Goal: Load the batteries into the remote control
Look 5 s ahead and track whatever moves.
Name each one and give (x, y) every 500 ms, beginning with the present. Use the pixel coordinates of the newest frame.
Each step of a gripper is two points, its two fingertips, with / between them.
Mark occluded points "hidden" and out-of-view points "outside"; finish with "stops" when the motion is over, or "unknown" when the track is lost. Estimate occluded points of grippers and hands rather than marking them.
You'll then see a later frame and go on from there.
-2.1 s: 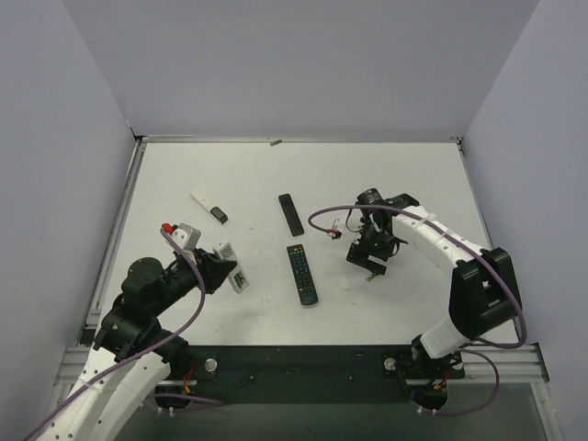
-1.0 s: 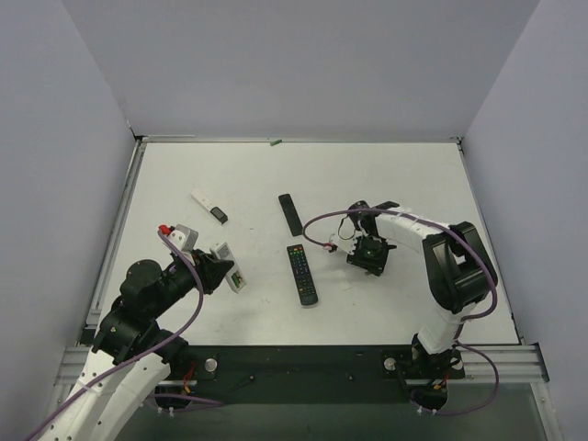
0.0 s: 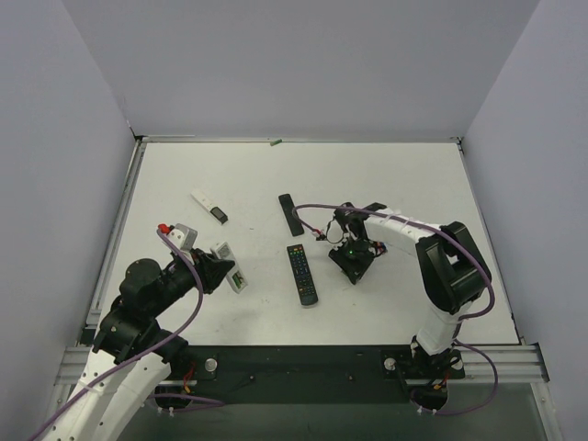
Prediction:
white remote with open battery compartment: (229, 266) (230, 266) (239, 268) (249, 270) (253, 267) (256, 262) (258, 261) (260, 260) (261, 261) stops
robot's left gripper: (227, 257)/(233, 260) (227, 257)/(233, 260) (231, 258)/(236, 260) (245, 262)/(249, 262) (251, 258)/(253, 257) (252, 253)/(254, 252) (256, 252)/(257, 251) (257, 252)/(258, 251) (258, 252)/(259, 250) (260, 254)/(260, 252) (260, 257)/(260, 254)
robot's right gripper: (353, 282)/(357, 278) (349, 279)/(354, 272) (351, 275)/(352, 273) (323, 254)/(325, 252) (287, 271)/(289, 268) (284, 276)/(287, 274) (280, 275)/(283, 273) (281, 277)/(285, 273) (279, 276)/(284, 270) (281, 269)/(285, 264) (284, 272)/(294, 256)

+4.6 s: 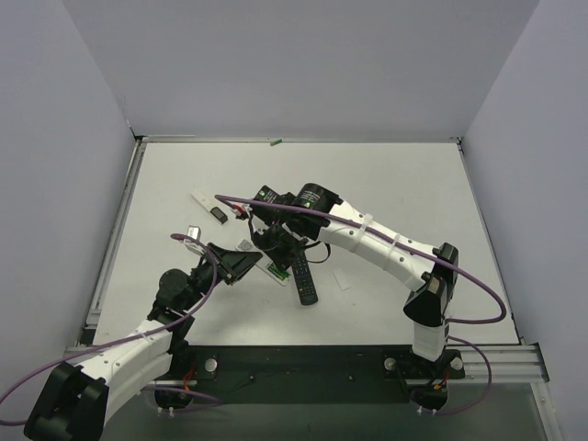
robot's right gripper: (281, 269)/(286, 263) (291, 273)/(300, 256) (297, 283)/(298, 273) (291, 280)/(292, 273) (289, 282)/(289, 276) (291, 285)/(291, 276) (290, 286)/(290, 279) (287, 287)/(287, 282) (287, 285)/(286, 281) (290, 289)/(288, 274) (282, 281)/(281, 270)

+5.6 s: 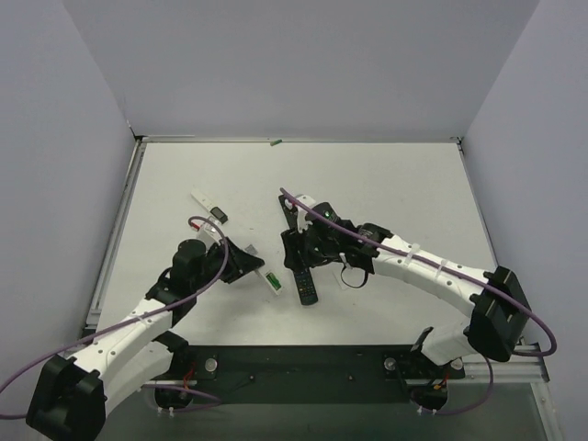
white remote with open battery compartment: (261, 269) (254, 276) (251, 278) (253, 277) (256, 277) (251, 278) (249, 275) (249, 274) (250, 274) (249, 274) (253, 278)
green battery: (274, 280) (261, 286) (255, 289) (265, 291) (280, 295) (295, 303) (307, 311) (312, 314) (313, 316) (313, 317) hidden
black remote with colored buttons: (302, 275) (302, 275) (306, 270) (313, 264) (319, 262) stops
robot's left gripper: (258, 263)/(262, 260) (243, 270)/(250, 268) (243, 270)/(250, 268) (252, 264)/(259, 264) (252, 265)/(259, 266) (237, 273)/(244, 271) (241, 266)/(247, 264) (243, 269)/(249, 266) stops
robot's right gripper: (285, 264)/(300, 255) (291, 280)/(309, 273) (299, 276)/(313, 270) (310, 264)/(324, 259) (313, 267)/(328, 262) (297, 271)/(315, 262) (305, 303)/(316, 298) (313, 308)/(318, 307) (310, 305)/(324, 299) (310, 314)/(322, 311) (309, 318)/(315, 317)

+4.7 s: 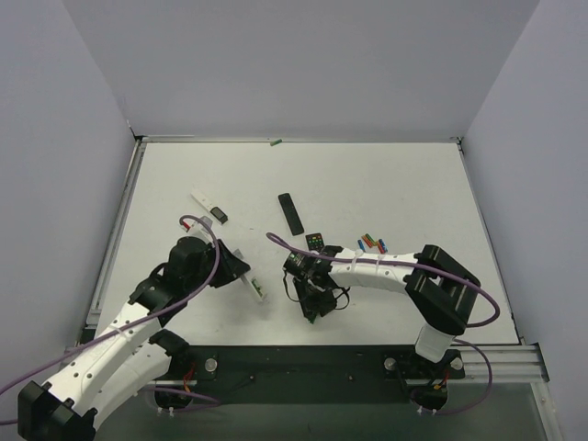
white remote with open battery compartment: (248, 275) (255, 280) (263, 286) (264, 279) (265, 276) (266, 276) (266, 278) (266, 282) (261, 288) (247, 291) (239, 293)
green battery: (312, 318) hidden hidden hidden hidden (288, 293) (288, 295) (288, 300) (288, 303) hidden hidden
robot's left gripper: (242, 268)/(248, 266) (247, 273)/(252, 271) (258, 279)/(261, 277) (262, 267)/(264, 266) (264, 266)/(264, 265) (264, 267)/(265, 266) (265, 269)/(266, 267) (267, 272)/(267, 271) (253, 282)/(255, 279) (228, 283)/(233, 280) (229, 290)/(234, 287)
robot's right gripper: (309, 318)/(320, 315) (310, 318)/(314, 317) (300, 293)/(303, 292) (287, 294)/(290, 292) (282, 293)/(285, 290) (284, 291)/(287, 289) (284, 290)/(288, 287) (289, 286)/(291, 284) (302, 292)/(313, 283) (283, 304)/(290, 295) (287, 303)/(289, 300)

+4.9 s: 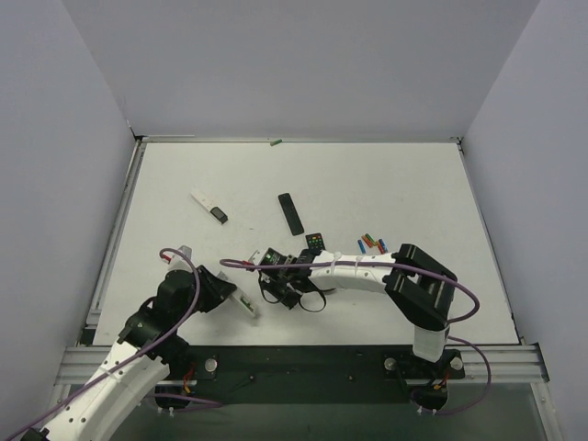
white remote with open battery compartment: (237, 294) (250, 290) (259, 281) (259, 277) (259, 273) (258, 272) (257, 272) (257, 272) (261, 277) (267, 284) (270, 289)
robot's left gripper: (228, 289)/(234, 286) (243, 291)/(247, 288) (256, 270)/(257, 268) (256, 265)/(257, 264) (256, 265)/(257, 264) (257, 266)/(257, 264) (257, 266)/(257, 264) (258, 267)/(258, 265) (260, 269)/(260, 267) (264, 277)/(265, 274) (267, 283)/(268, 280)
robot's right gripper: (286, 304)/(289, 299) (294, 303)/(296, 300) (286, 280)/(289, 277) (278, 283)/(281, 280) (277, 284)/(279, 281) (277, 285)/(280, 281) (277, 285)/(281, 280) (276, 284)/(282, 277) (267, 289)/(276, 274) (296, 295)/(301, 281) (297, 300)/(298, 292)

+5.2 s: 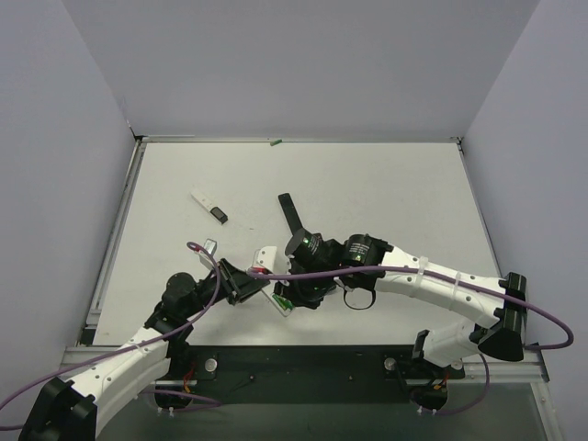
robot's right gripper: (294, 304)/(295, 296) (294, 310)/(295, 301) (293, 310)/(294, 302) (292, 310)/(292, 303) (291, 309)/(291, 304) (287, 311)/(288, 305) (284, 310)/(284, 305) (287, 307)/(289, 298) (289, 305)/(291, 292) (301, 311)/(298, 289) (296, 316)/(289, 293)

